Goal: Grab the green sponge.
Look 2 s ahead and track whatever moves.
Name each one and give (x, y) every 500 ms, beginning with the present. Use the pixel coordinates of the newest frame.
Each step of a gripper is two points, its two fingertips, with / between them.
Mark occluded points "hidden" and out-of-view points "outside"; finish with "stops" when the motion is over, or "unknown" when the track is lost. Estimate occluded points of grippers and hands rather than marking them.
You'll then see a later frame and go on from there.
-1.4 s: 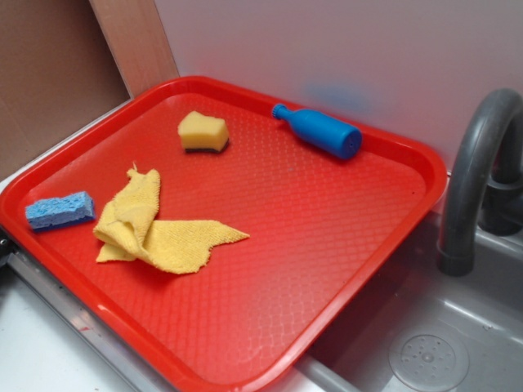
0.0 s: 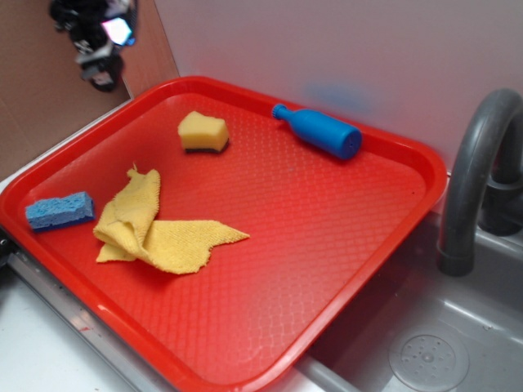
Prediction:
yellow sponge with dark green pad: (203, 132) (203, 132) (203, 132) (198, 127) (180, 111)
black robot gripper: (107, 87)/(128, 44) (158, 123)/(190, 82) (179, 159)/(210, 118) (186, 161)/(210, 124) (174, 142)/(192, 109)

